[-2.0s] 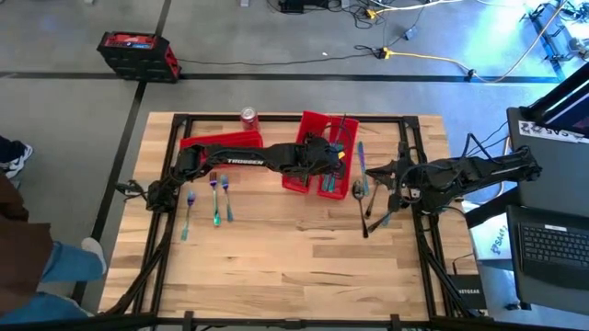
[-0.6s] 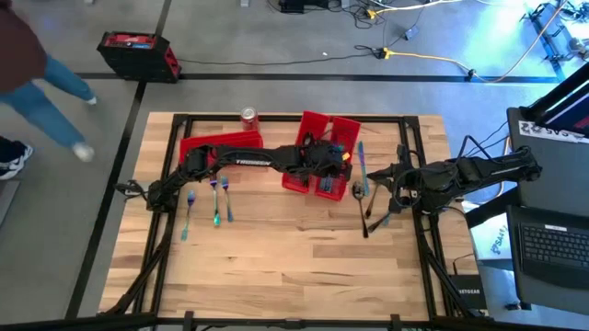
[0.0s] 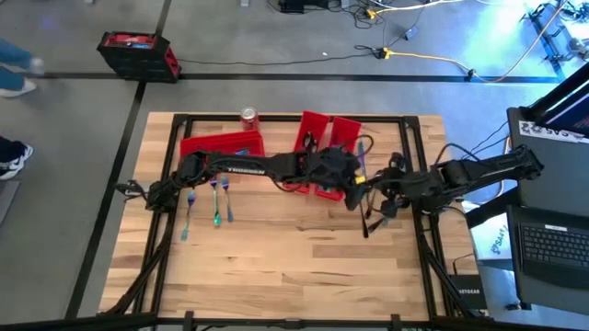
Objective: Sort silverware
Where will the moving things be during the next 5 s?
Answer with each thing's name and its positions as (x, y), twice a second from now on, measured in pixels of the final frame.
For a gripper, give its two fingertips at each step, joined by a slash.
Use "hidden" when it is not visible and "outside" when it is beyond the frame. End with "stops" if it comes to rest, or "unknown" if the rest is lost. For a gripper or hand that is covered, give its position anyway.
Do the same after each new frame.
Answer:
large silver spoon: (361, 207) (361, 207) (361, 207) (361, 207) (361, 207) (361, 207) (361, 207) (361, 207) (360, 212) (358, 224) (358, 227)
robot's left gripper: (368, 184)/(370, 187) (366, 193)/(366, 196) (346, 185)/(346, 186) (324, 205)/(324, 205) (315, 210)/(315, 210) (314, 203)/(314, 204) (311, 200)/(311, 200) (308, 201)/(308, 201) (307, 201)/(307, 202) (302, 215)/(302, 215) (303, 219)/(303, 219)
robot's right gripper: (367, 184)/(367, 183) (361, 179)/(362, 176) (362, 178)/(362, 178) (359, 189)/(359, 189) (349, 195)/(349, 195) (361, 191)/(361, 191) (356, 193)/(356, 193) (357, 194)/(357, 194) (357, 200)/(357, 200) (352, 210)/(352, 210) (349, 212)/(349, 212)

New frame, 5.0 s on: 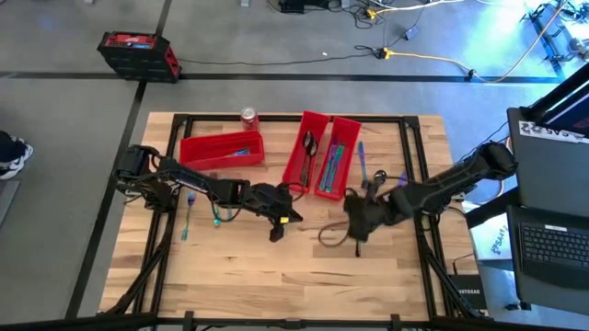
large silver spoon: (358, 227) (358, 227) (358, 227) (354, 227) (350, 228) (342, 232) (329, 241) stops
robot's left gripper: (303, 219)/(303, 219) (296, 224)/(296, 224) (289, 242)/(289, 242) (286, 249)/(286, 249) (286, 250)/(286, 250) (284, 256)/(284, 256) (269, 259)/(269, 260) (265, 253)/(265, 253) (259, 256)/(259, 256) (274, 270)/(274, 270) (283, 271)/(283, 271)
robot's right gripper: (349, 212)/(349, 212) (360, 219)/(360, 219) (357, 213)/(357, 213) (354, 208)/(354, 208) (354, 211)/(354, 211) (346, 223)/(346, 223) (330, 233)/(330, 233) (320, 248)/(320, 248) (339, 236)/(339, 236) (344, 232)/(344, 232) (343, 228)/(343, 228)

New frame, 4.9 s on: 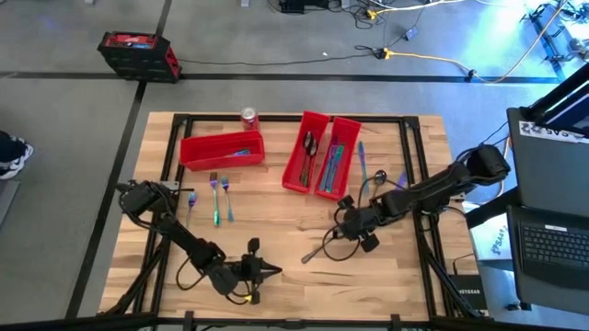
robot's left gripper: (282, 271)/(282, 271) (286, 269)/(286, 269) (290, 253)/(293, 258) (297, 246)/(304, 246) (301, 239)/(311, 237) (303, 239)/(312, 237) (302, 240)/(312, 238) (305, 239)/(315, 237) (303, 235)/(313, 234) stops

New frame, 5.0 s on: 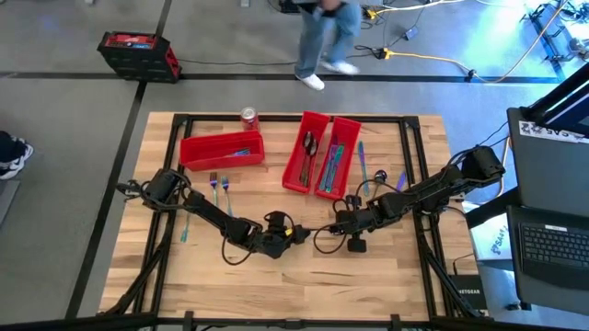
large silver spoon: (326, 230) (326, 230) (325, 230) (325, 229) (325, 229) (327, 228) (329, 199) (320, 166) (303, 138) (285, 128) (299, 155)
robot's left gripper: (306, 232)/(310, 232) (306, 229)/(311, 228) (307, 229)/(311, 228) (309, 228)/(309, 228) (311, 230)/(311, 230) (314, 229)/(314, 229) (314, 205)/(314, 205) (297, 175)/(297, 175) (292, 150)/(292, 150) (275, 129)/(275, 129) (281, 136)/(283, 136)
robot's right gripper: (341, 228)/(341, 228) (341, 228)/(341, 228) (341, 228)/(341, 228) (342, 231)/(342, 231) (339, 230)/(339, 226) (352, 207)/(351, 202) (356, 203)/(355, 198) stops

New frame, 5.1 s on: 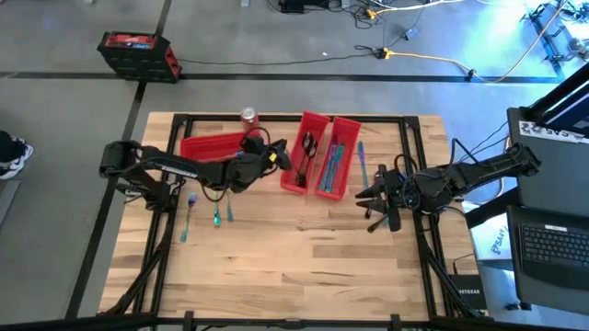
robot's left gripper: (284, 140)/(286, 140) (284, 135)/(286, 136) (284, 141)/(286, 143) (295, 170)/(295, 170) (294, 180)/(294, 180) (294, 172)/(294, 172) (292, 161)/(292, 161) (291, 157)/(291, 157) stops
robot's right gripper: (356, 204)/(355, 198) (356, 204)/(355, 198) (355, 201)/(355, 196) (354, 196)/(354, 190) (354, 190)/(354, 184) (360, 179)/(363, 175) (359, 204)/(363, 199) (374, 196)/(391, 193) (374, 189)/(390, 190) (370, 191)/(385, 193) (375, 192)/(382, 194)

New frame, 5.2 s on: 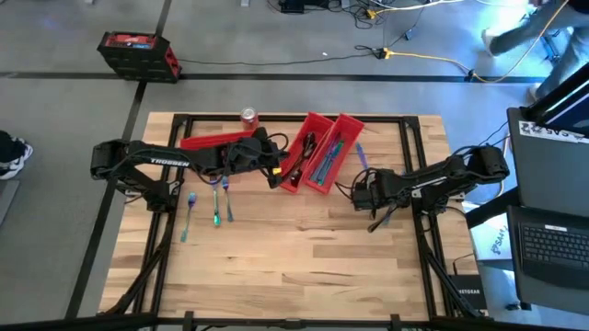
dark silver spoon: (375, 194) (375, 194) (375, 193) (371, 174) (365, 153) (350, 144) (338, 136) (334, 135) (330, 139) (327, 142) (326, 143)
robot's left gripper: (290, 154)/(290, 154) (291, 153)/(291, 153) (290, 154)/(290, 154) (291, 153)/(291, 153) (294, 161)/(294, 161) (311, 165)/(311, 166) (323, 170)/(321, 177) (335, 165)/(333, 173) (335, 159)/(334, 167) stops
robot's right gripper: (377, 194)/(384, 195) (379, 193)/(380, 193) (378, 192)/(378, 192) (380, 179)/(380, 179) (366, 152)/(366, 152) (352, 135)/(352, 135) (338, 143)/(338, 143) (335, 138)/(335, 138) (333, 142)/(333, 142) (327, 147)/(327, 147) (326, 148)/(326, 148)

